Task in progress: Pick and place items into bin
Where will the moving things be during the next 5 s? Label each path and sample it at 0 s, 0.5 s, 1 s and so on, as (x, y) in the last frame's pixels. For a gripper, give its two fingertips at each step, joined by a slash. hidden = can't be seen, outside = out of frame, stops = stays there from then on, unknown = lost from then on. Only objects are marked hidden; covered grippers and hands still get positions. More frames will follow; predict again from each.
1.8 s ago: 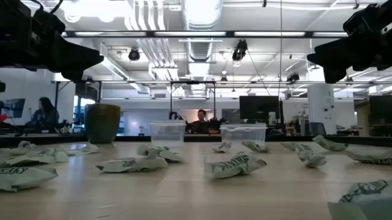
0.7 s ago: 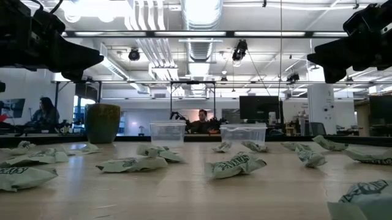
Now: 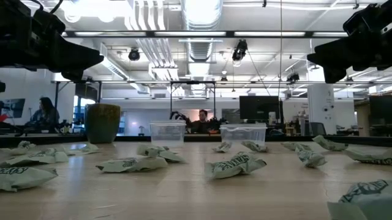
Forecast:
robot's left gripper: (102, 67)/(99, 64) (102, 67)/(99, 64) (102, 67)/(99, 64) (103, 47)/(100, 42) (103, 30)/(100, 26) (105, 36)/(103, 31) (107, 41)/(105, 36) stops
robot's right gripper: (314, 52)/(308, 58) (314, 50)/(307, 56) (315, 21)/(309, 29) (317, 20)/(310, 27) (315, 37)/(308, 43) stops

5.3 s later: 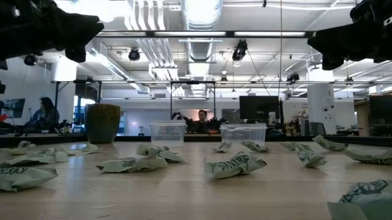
pale green candy packet: (18, 148) (18, 148) (18, 148) (18, 148) (18, 148) (18, 148) (18, 148) (18, 148) (20, 147) (23, 146) (32, 141)
robot's left gripper: (106, 33)/(103, 28) outside outside (153, 11)/(149, 5) (108, 49)/(105, 47) (57, 87)/(53, 87) (37, 118)/(36, 120) (33, 126)/(23, 129) (29, 140)/(18, 143) (25, 145)/(16, 148) (24, 146)/(22, 146)
robot's right gripper: (315, 35)/(308, 41) outside/(312, 7) outside outside (304, 5)/(296, 10) (306, 22)/(298, 26) (307, 32)/(298, 35) (305, 32)/(297, 36) (305, 33)/(297, 37) (303, 35)/(294, 38) (297, 40)/(289, 43)

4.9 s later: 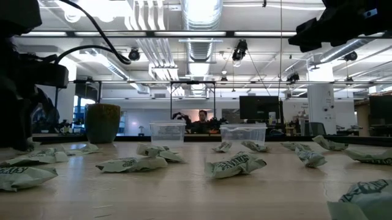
pale green candy packet: (27, 145) (54, 123) (139, 70) (160, 91) (176, 110) (175, 120) (173, 131) (172, 137) stops
pale green candy packet: (330, 144) (330, 144) (330, 144) (330, 144) (330, 144) (330, 144) (330, 144) (330, 144) (330, 144) (330, 144) (312, 124)
robot's left gripper: (24, 146)/(21, 147) (60, 118)/(60, 118) (141, 71)/(141, 71) (163, 99)/(163, 99) (173, 109)/(173, 110) (169, 111)/(170, 113) (167, 102)/(168, 105) (163, 84)/(164, 86) (160, 81)/(161, 83) stops
robot's right gripper: (297, 39)/(289, 42) (297, 38)/(289, 41) (295, 35)/(288, 38) (295, 35)/(287, 38) (295, 35)/(288, 39) (295, 39)/(288, 43) (299, 52)/(291, 55) (323, 99)/(316, 101) (330, 130)/(324, 129) (332, 148)/(327, 144) (324, 140)/(324, 140)

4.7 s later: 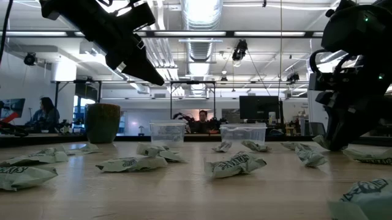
pale green candy packet: (330, 144) (300, 111) (273, 90) (259, 111) (244, 131) (241, 136) stops
robot's left gripper: (160, 81)/(161, 83) (160, 81)/(161, 83) (163, 78)/(164, 80) (162, 78)/(164, 81) (160, 81)/(161, 84) (155, 90)/(154, 92) (106, 114)/(102, 114) (83, 132)/(81, 134) (88, 136)/(87, 136) (89, 147)/(89, 147) (91, 151)/(91, 152)
robot's right gripper: (331, 148)/(328, 146) (317, 130)/(317, 130) (267, 82)/(267, 82) (249, 99)/(249, 99) (242, 116)/(242, 115) (240, 101)/(241, 97) (240, 85)/(238, 84) (249, 94)/(246, 93) (265, 72)/(257, 72) (273, 51)/(267, 52) (273, 53)/(268, 53)

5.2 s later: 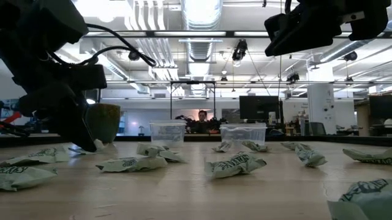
pale green candy packet: (89, 147) (125, 115) (149, 110) (167, 110) (166, 129) (165, 136) stops
robot's left gripper: (93, 149)/(93, 149) (134, 104)/(134, 105) (161, 92)/(161, 92) (166, 108)/(166, 108) (167, 105)/(170, 106) (169, 87)/(172, 89) (165, 92)/(168, 94) stops
robot's right gripper: (273, 54)/(268, 54) (273, 54)/(268, 54) (272, 54)/(268, 54) (273, 54)/(268, 55) (275, 59)/(271, 59) (306, 105)/(304, 105) (300, 116)/(296, 115) (295, 141)/(296, 137) (296, 147)/(297, 144) (300, 150)/(300, 147) (301, 147)/(301, 147)

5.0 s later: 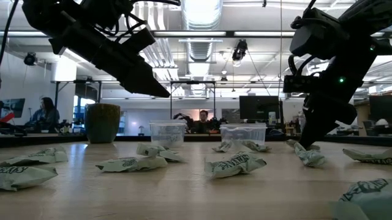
pale green candy packet: (303, 146) (294, 129) (270, 87) (253, 98) (245, 116) (240, 133) stops
robot's left gripper: (164, 93)/(167, 95) (164, 93)/(167, 95) (165, 92)/(167, 94) (167, 90)/(169, 92) (167, 89)/(170, 91) (170, 84)/(173, 85) (170, 83)/(170, 83) (151, 105)/(151, 103) (146, 134)/(148, 132) (148, 149)/(149, 148) (147, 150)/(149, 150)
robot's right gripper: (301, 147)/(301, 147) (293, 130)/(293, 130) (268, 89)/(268, 89) (252, 101)/(252, 101) (245, 116)/(245, 116) (244, 114)/(245, 111) (247, 108)/(246, 106) stops

